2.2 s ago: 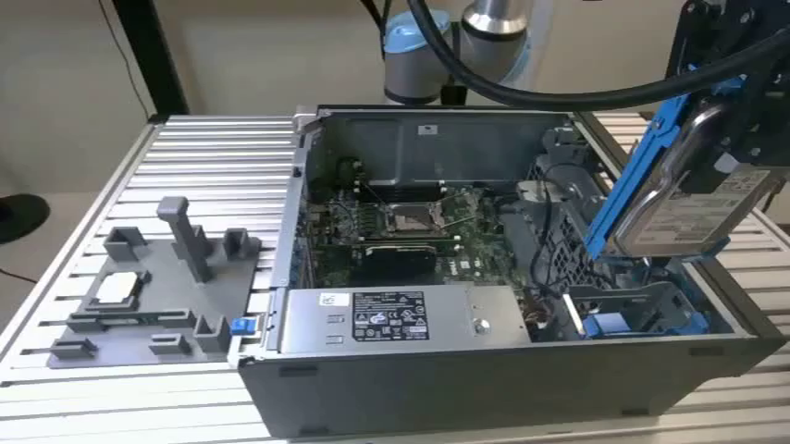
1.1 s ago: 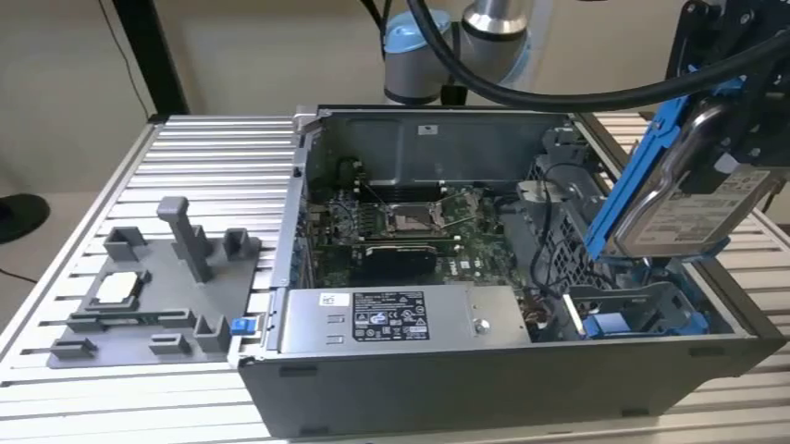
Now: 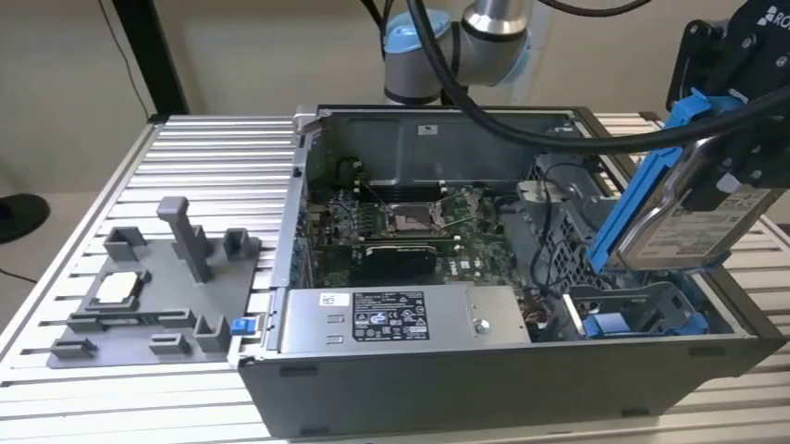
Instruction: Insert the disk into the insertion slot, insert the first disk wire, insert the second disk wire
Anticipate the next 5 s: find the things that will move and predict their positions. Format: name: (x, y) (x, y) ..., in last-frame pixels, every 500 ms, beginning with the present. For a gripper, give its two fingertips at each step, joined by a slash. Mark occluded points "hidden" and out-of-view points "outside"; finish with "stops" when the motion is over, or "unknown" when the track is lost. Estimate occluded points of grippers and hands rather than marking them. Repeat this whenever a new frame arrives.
hard disk in blue caddy: (689, 192) (682, 202) (676, 211) (669, 221) (663, 229) (657, 236) (651, 244) (646, 251) (643, 256) (641, 260) (630, 279)
gripper: (671, 180)/(694, 205) (671, 189)/(693, 214) (665, 199)/(687, 224) (661, 207)/(681, 232) (657, 215)/(676, 240) (653, 222)/(672, 247) (649, 229)/(668, 254) (647, 235)/(664, 261) (644, 241)/(660, 266) (641, 245)/(657, 270) (639, 247)/(655, 273)

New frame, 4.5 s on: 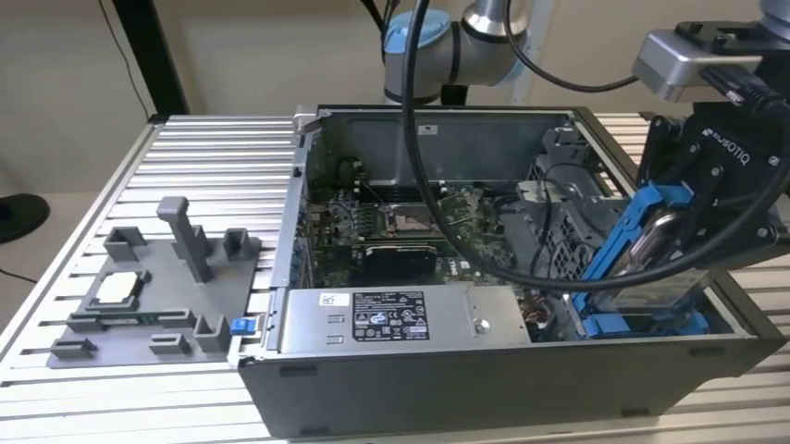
hard disk in blue caddy: (641, 260) (630, 279) (620, 298) (613, 313) (607, 326) stops
gripper: (641, 245)/(657, 270) (639, 247)/(655, 273) (631, 214)/(683, 293) (631, 214)/(683, 293) (631, 214)/(683, 293) (634, 212)/(685, 290) (636, 209)/(687, 285) (635, 205)/(683, 278) (628, 204)/(674, 274) (625, 205)/(668, 273) (621, 206)/(663, 273)

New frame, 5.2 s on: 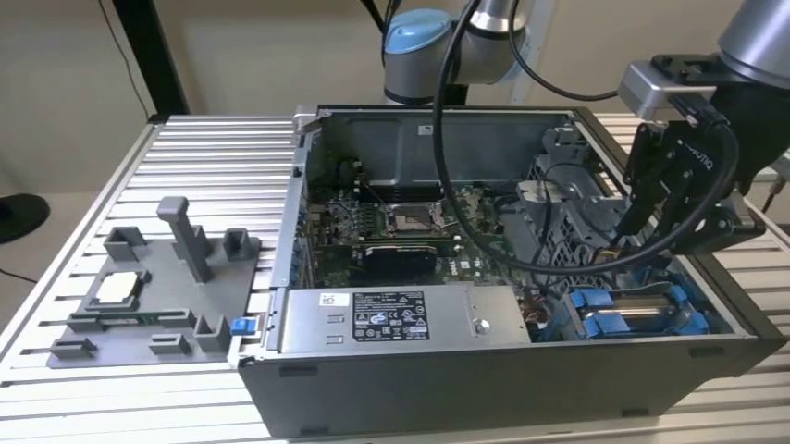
gripper: (621, 207)/(663, 274) (621, 208)/(662, 275) (621, 208)/(663, 276) (622, 210)/(664, 278) (621, 210)/(663, 278) (621, 210)/(662, 278) (621, 210)/(662, 278) (621, 209)/(663, 278) (625, 223)/(653, 269) (632, 246)/(636, 254) (635, 251)/(639, 258)

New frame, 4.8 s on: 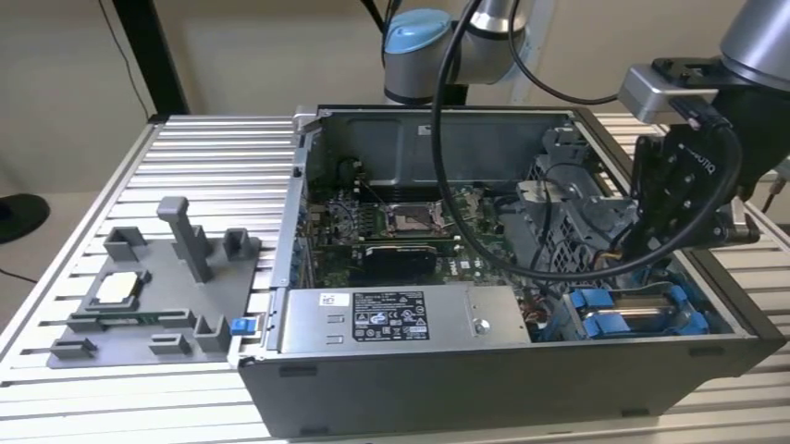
gripper: (633, 249)/(637, 256) (635, 253)/(639, 260) (636, 254)/(641, 262) (640, 256)/(645, 263) (644, 258)/(649, 265) (647, 259)/(652, 266) (648, 260)/(653, 267) (648, 260)/(653, 267) (649, 260)/(653, 267) (649, 261)/(654, 268) (654, 268)/(659, 275)

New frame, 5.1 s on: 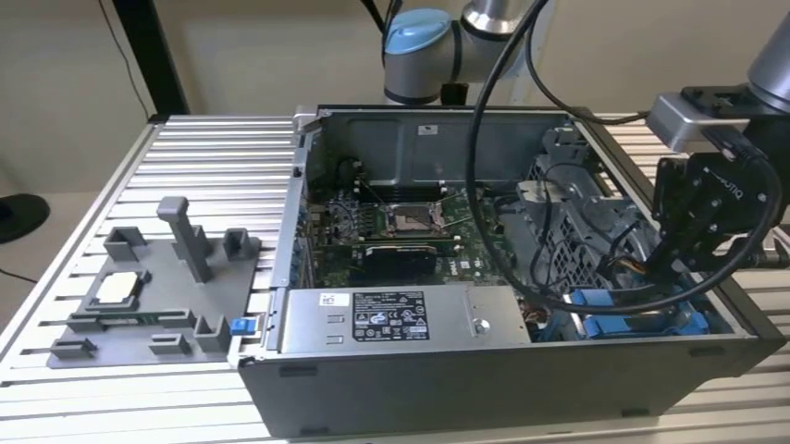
gripper: (655, 269)/(659, 277) (656, 273)/(660, 281) (654, 276)/(658, 283) (652, 277)/(657, 285) (651, 278)/(656, 286) (651, 279)/(655, 287) (650, 280)/(655, 287) (650, 281)/(654, 288) (647, 282)/(651, 290) (644, 285)/(649, 293) (632, 248)/(677, 319)

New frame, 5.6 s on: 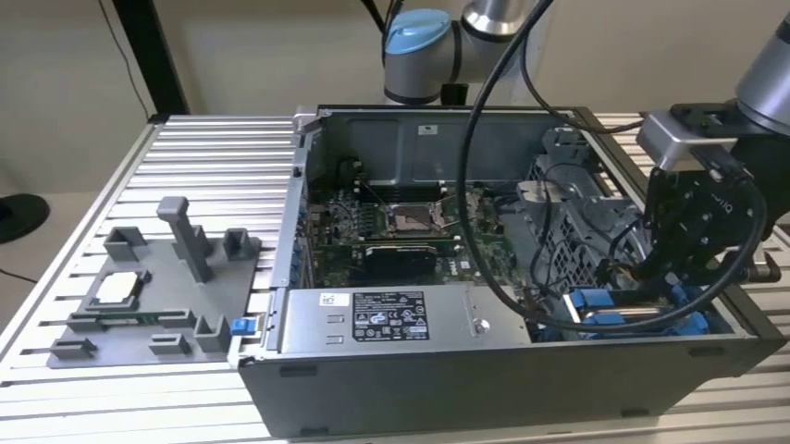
gripper: (638, 239)/(685, 310) (643, 230)/(691, 302) (644, 226)/(692, 296) (644, 218)/(692, 287) (650, 215)/(698, 282) (657, 213)/(707, 279) (657, 213)/(706, 279) (672, 253)/(672, 253) (672, 253)/(672, 253) (657, 214)/(705, 280) (654, 218)/(702, 284)

